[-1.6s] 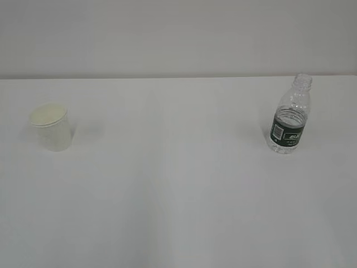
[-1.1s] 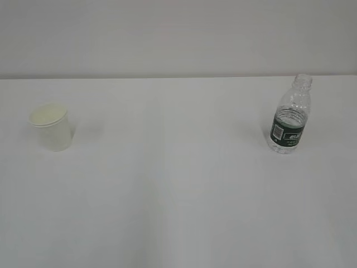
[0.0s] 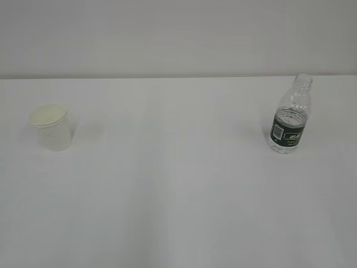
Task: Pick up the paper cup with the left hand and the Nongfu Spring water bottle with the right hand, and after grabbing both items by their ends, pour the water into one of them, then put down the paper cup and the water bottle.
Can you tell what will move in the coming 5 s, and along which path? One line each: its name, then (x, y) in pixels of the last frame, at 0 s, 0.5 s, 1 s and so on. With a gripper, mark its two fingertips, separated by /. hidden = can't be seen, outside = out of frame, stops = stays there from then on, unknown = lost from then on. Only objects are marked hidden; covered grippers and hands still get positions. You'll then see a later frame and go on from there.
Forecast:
robot's left gripper: outside outside outside outside/(7, 79) (14, 80)/(40, 81) (39, 100)/(63, 103) (57, 135)/(78, 140) (45, 142)/(76, 146) (36, 144)/(69, 146) stops
robot's right gripper: outside outside outside (356, 59)/outside (325, 68)/outside (301, 116)/(334, 112) (291, 144)/(322, 139) (279, 143)/(313, 138) (272, 140)/(303, 136) (268, 132)/(298, 129) (265, 128)/(294, 126)

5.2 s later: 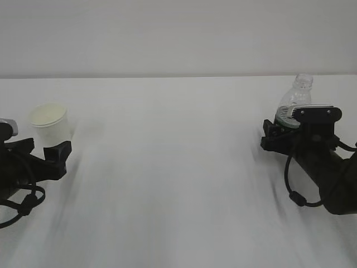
clear water bottle with green label: (292, 115) (292, 114) (293, 114) (294, 119) (308, 118) (317, 118) (316, 120) stops
robot's left gripper: (36, 144)/(67, 146) (36, 144)/(67, 146) (36, 144)/(66, 145) (34, 144)/(65, 145) (30, 144)/(61, 144) (31, 139)/(66, 139) (38, 146)/(72, 144) (25, 143)/(59, 140) (34, 138)/(66, 137) (41, 130)/(72, 129) (42, 126)/(72, 125)
robot's right gripper: (266, 126)/(295, 124) (268, 121)/(294, 120) (272, 121)/(291, 120) (275, 128)/(294, 125) (292, 119)/(313, 115) (291, 135)/(311, 130) stops

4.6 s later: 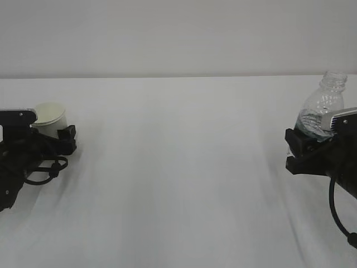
white paper cup: (51, 127) (51, 126) (51, 126) (50, 125) (80, 133) (112, 142) (144, 150) (175, 154) (198, 158) (216, 166) (226, 175)
clear water bottle with green label: (316, 121) (316, 121) (316, 121) (316, 121) (315, 120) (314, 118) (313, 117) (317, 117) (321, 118) stops
robot's left gripper: (42, 129)/(73, 128) (42, 126)/(72, 125) (45, 126)/(68, 125) (46, 126)/(67, 125) (72, 124)/(91, 128) (109, 124)/(122, 130) (154, 149)/(164, 160) (180, 147)/(190, 162) (205, 161)/(215, 177) (221, 165)/(231, 183) (231, 171)/(241, 190)
robot's right gripper: (289, 135)/(309, 131) (289, 135)/(309, 131) (289, 135)/(309, 131) (289, 135)/(309, 131) (289, 135)/(309, 131) (286, 136)/(306, 131) (288, 129)/(308, 123) (289, 136)/(309, 129) (293, 133)/(313, 127) (297, 133)/(319, 126) (298, 138)/(319, 127)

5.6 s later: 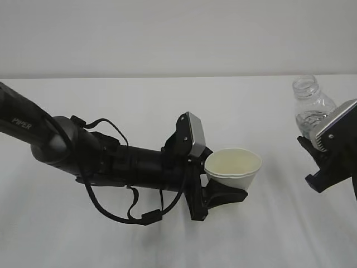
white paper cup: (231, 178) (233, 181) (242, 186) (247, 178) (247, 185) (248, 186) stops
clear water bottle with green label: (320, 125) (319, 129) (319, 128) (318, 130) (316, 133) (316, 134) stops
robot's left gripper: (237, 172)/(244, 193) (238, 175)/(244, 197) (248, 182)/(255, 205) (252, 172)/(260, 194) (252, 180)/(259, 202) (252, 182)/(260, 204) (254, 183)/(262, 205) stops
robot's right gripper: (303, 140)/(321, 124) (308, 142)/(322, 122) (311, 136)/(322, 114) (313, 135)/(321, 113) (314, 135)/(320, 113) (316, 135)/(320, 113) (318, 135)/(321, 113) (318, 135)/(320, 113) (319, 135)/(320, 113) (319, 133)/(320, 111) (316, 132)/(318, 110)

